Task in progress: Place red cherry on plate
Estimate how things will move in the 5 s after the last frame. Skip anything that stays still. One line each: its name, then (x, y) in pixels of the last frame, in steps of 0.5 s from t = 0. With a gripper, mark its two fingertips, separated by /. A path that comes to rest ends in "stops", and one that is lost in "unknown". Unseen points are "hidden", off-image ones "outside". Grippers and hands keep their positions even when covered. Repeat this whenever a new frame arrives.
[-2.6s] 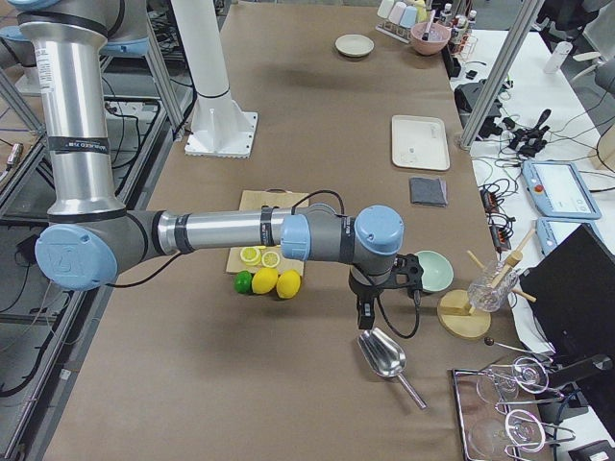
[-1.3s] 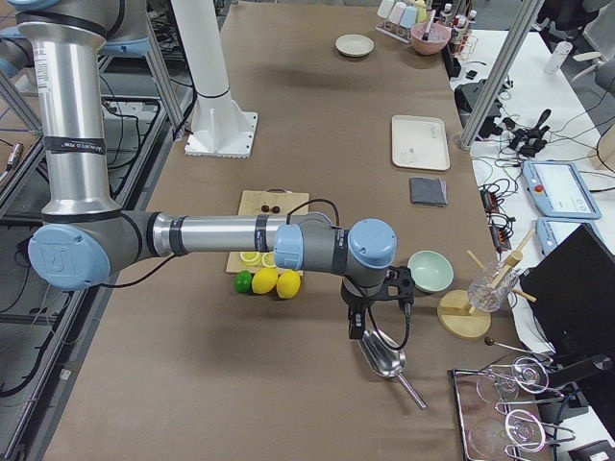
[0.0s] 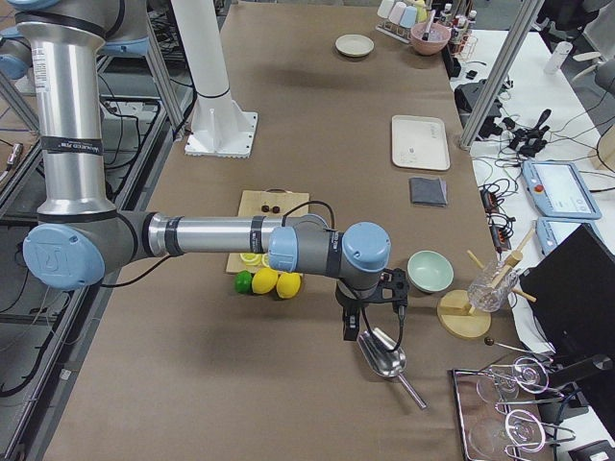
robot's left gripper: outside outside outside outside outside outside (354, 15)/(352, 22) (353, 28)/(349, 35) (350, 32)/(347, 39) (348, 35)/(346, 39) (350, 33)/(350, 34)
robot's right gripper: (348, 298)/(348, 333) (343, 296)/(342, 332) (337, 299)/(336, 334) (335, 300)/(333, 336) (336, 299)/(335, 335) (338, 297)/(337, 333) (339, 295)/(338, 330) (340, 294)/(339, 329) stops

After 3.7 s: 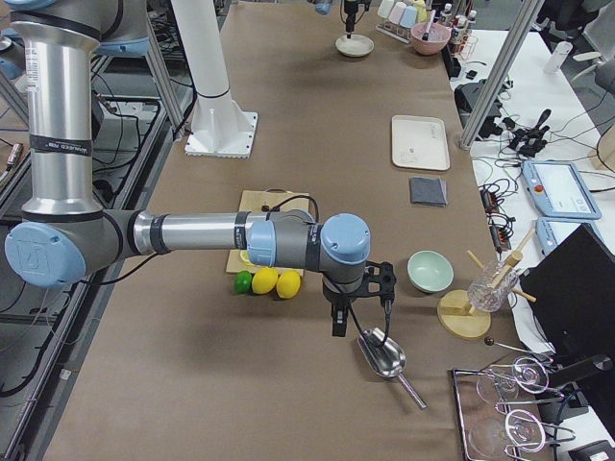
round cream plate: (355, 45) (355, 43) (355, 42) (356, 41) (371, 45) (373, 63) (357, 102) (346, 120) (337, 127) (330, 134) (330, 134)
robot's left gripper: (352, 30)/(348, 37) (349, 33)/(347, 39) (347, 37)/(347, 38) (358, 26)/(358, 26) (374, 21)/(374, 21) (369, 54)/(370, 54) (350, 97)/(351, 97) (330, 117)/(330, 117) (324, 120)/(325, 121) (337, 107)/(340, 111) (358, 86)/(360, 93)
robot's right gripper: (340, 294)/(339, 329) (339, 294)/(338, 329) (340, 293)/(339, 329) (342, 287)/(341, 323) (342, 286)/(341, 322) (340, 289)/(339, 324) (339, 290)/(338, 325) (341, 287)/(340, 323) (345, 276)/(343, 312) (346, 217)/(343, 246) (329, 194)/(325, 218)

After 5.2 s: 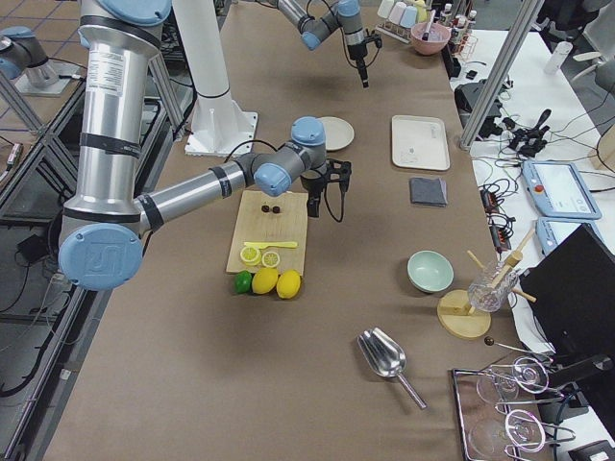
pair of dark red cherries: (270, 208) (270, 208) (270, 208) (270, 208) (272, 205) (280, 194) (307, 158) (319, 140) (321, 135) stops
robot's left gripper: (364, 79)/(366, 87) (368, 72)/(371, 79) (369, 70)/(372, 78) (368, 70)/(371, 77) (368, 71)/(371, 78) (370, 69)/(372, 76) (377, 55)/(376, 64) (381, 38)/(379, 48) (381, 35)/(379, 45) (381, 35)/(379, 45) (381, 19)/(378, 29)
robot's right gripper: (319, 193)/(315, 217) (291, 189)/(287, 211) (273, 194)/(270, 215) (268, 199)/(265, 214) (265, 207)/(265, 208) (273, 195)/(273, 195) (303, 158)/(303, 158) (324, 132)/(324, 132) (319, 130)/(319, 131) (320, 125)/(319, 133) (342, 128)/(342, 145)

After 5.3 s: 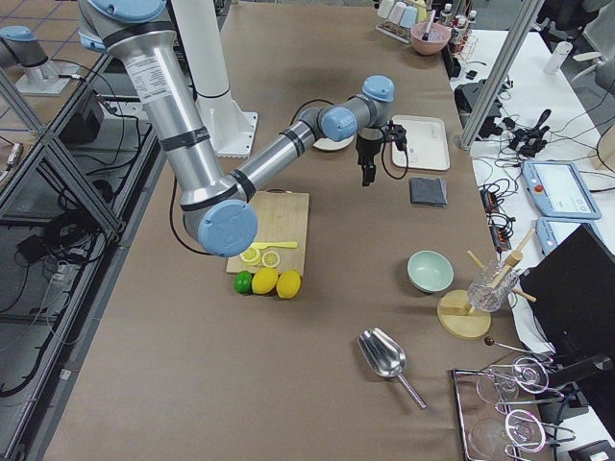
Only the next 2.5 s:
robot's left gripper: outside/(376, 8) outside outside outside stops
robot's right gripper: (360, 165)/(364, 185) (355, 243)/(360, 272) (341, 295)/(343, 330) (337, 308)/(337, 345) stops

